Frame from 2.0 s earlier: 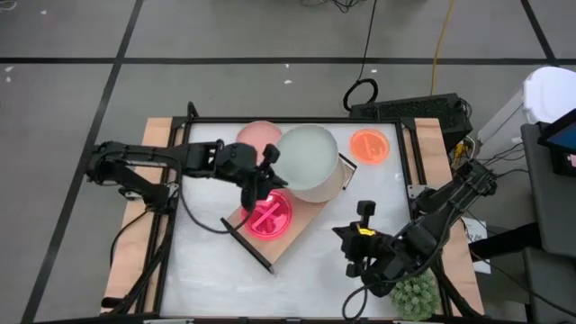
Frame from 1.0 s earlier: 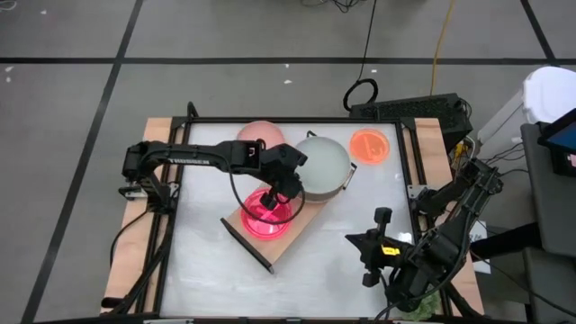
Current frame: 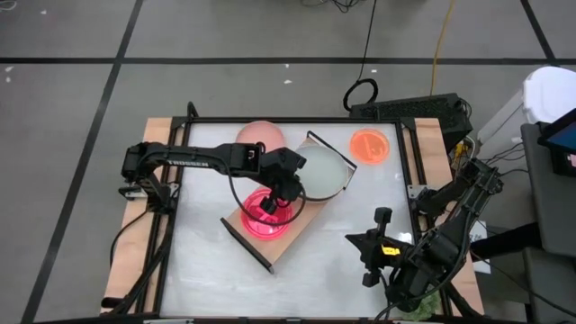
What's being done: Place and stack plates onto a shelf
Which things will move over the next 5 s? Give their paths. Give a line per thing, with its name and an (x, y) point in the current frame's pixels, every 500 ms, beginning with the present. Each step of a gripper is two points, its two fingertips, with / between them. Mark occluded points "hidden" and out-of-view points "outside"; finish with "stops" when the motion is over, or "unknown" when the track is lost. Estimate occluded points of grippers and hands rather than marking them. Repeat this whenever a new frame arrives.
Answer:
robot's left gripper: (301, 190)/(298, 193) (306, 185)/(300, 197) (289, 183)/(283, 197) (258, 160)/(255, 175) (247, 155)/(246, 170) stops
robot's right gripper: (346, 234)/(346, 234) (346, 234)/(346, 234) (346, 234)/(346, 234) (342, 211)/(342, 211) (362, 166)/(362, 166) (378, 146)/(378, 146) (368, 152)/(368, 152) (369, 158)/(369, 158) (366, 165)/(370, 159) (367, 166)/(371, 158) (371, 163)/(374, 155)

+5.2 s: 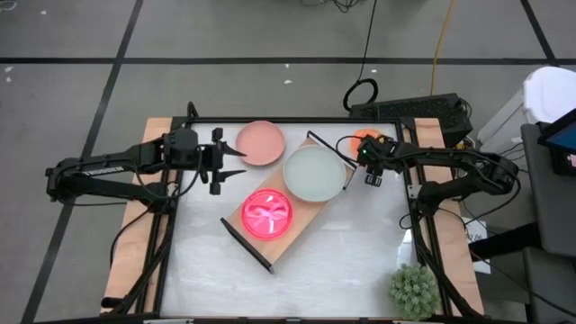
translucent orange plate: (369, 146) (369, 146) (369, 146) (370, 146) (373, 144) (376, 139) (371, 130) (359, 124) (334, 141) (312, 165) (290, 190)
robot's right gripper: (371, 162)/(374, 153) (371, 161)/(373, 153) (373, 163)/(375, 155) (373, 161)/(374, 160) (373, 159)/(373, 159) (373, 153)/(373, 153) (366, 146)/(366, 146) (356, 142)/(356, 142) (333, 161)/(333, 161) (310, 192)/(310, 192) (294, 218)/(294, 218)

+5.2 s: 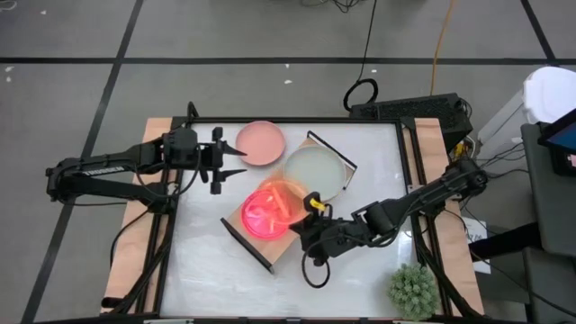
translucent orange plate: (282, 200) (274, 206) (269, 210) stops
robot's left gripper: (247, 155)/(246, 170) (247, 155)/(246, 170) (247, 155)/(246, 170) (247, 155)/(246, 170) (247, 155)/(246, 170) (247, 155)/(246, 170) (246, 157)/(245, 171) (243, 149)/(244, 162) (238, 147)/(238, 159) (240, 154)/(237, 165) (244, 155)/(240, 165)
robot's right gripper: (289, 224)/(289, 224) (282, 232)/(282, 232) (278, 230)/(278, 230) (274, 228)/(274, 228) (273, 228)/(273, 227) (274, 233)/(273, 227) (278, 236)/(277, 227) (297, 245)/(297, 238) (304, 248)/(303, 241) (301, 240)/(301, 233) (301, 238)/(300, 231)

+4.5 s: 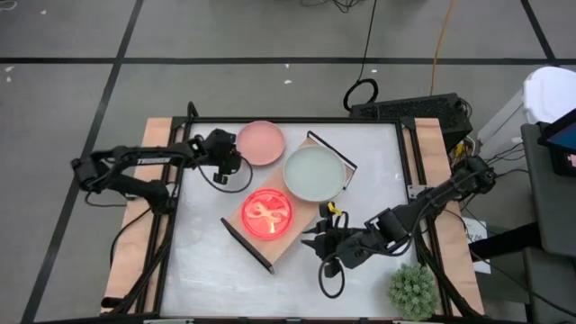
pale pink plate: (260, 142) (260, 142) (260, 142) (256, 137) (249, 128) (249, 121) (255, 117) (269, 126) (286, 138) (301, 153) (314, 164)
robot's left gripper: (240, 154)/(237, 165) (244, 155)/(240, 165) (245, 155)/(242, 162) (244, 157)/(244, 158) (242, 151)/(241, 152) (242, 148)/(242, 148) (246, 144)/(246, 145) (248, 150)/(247, 151) (269, 162)/(268, 163) (275, 176)/(274, 177) (290, 184)/(289, 184)
robot's right gripper: (301, 240)/(301, 233) (301, 238)/(300, 231) (301, 238)/(300, 231) (301, 238)/(300, 231) (302, 238)/(302, 231) (304, 236)/(304, 232) (309, 240)/(309, 240) (310, 240)/(310, 240) (318, 237)/(318, 237) (327, 245)/(327, 245) (330, 248)/(330, 248)

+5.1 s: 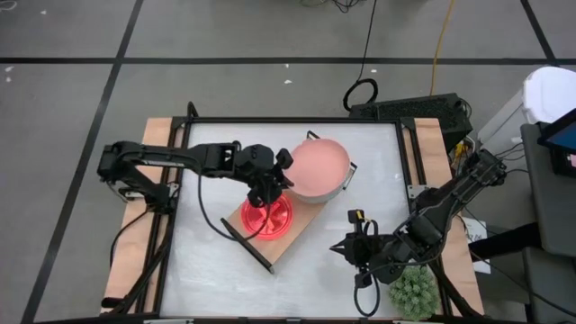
robot's left gripper: (292, 185)/(291, 185) (295, 183)/(295, 183) (293, 175)/(291, 177) (293, 175)/(291, 178) (294, 176)/(289, 184) (297, 176)/(291, 187) (298, 170)/(290, 192) (276, 164)/(271, 186) (245, 169)/(243, 180) (239, 169)/(239, 176) (241, 173)/(241, 178)
robot's right gripper: (330, 248)/(330, 248) (333, 252)/(333, 252) (333, 252)/(333, 252) (333, 252)/(333, 252) (333, 252)/(333, 252) (333, 252)/(333, 252) (333, 251)/(333, 251) (328, 240)/(328, 240) (327, 214)/(327, 214) (345, 197)/(345, 197) (356, 202)/(356, 202)

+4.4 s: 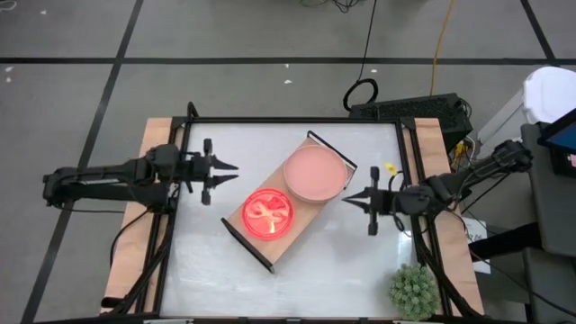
robot's left gripper: (239, 169)/(238, 176) (240, 171)/(241, 177) (241, 175)/(241, 175) (240, 176)/(240, 176) (238, 181)/(238, 181) (234, 185)/(234, 185) (231, 188)/(231, 188) (229, 188)/(229, 188) stops
robot's right gripper: (342, 198)/(342, 198) (355, 201)/(355, 201) (361, 199)/(361, 199) (363, 195)/(363, 195) (363, 196)/(363, 196) (363, 197)/(363, 197) (367, 198)/(367, 198) (365, 202)/(365, 202) (364, 202)/(364, 202) (362, 194)/(362, 194) (360, 191)/(360, 191)

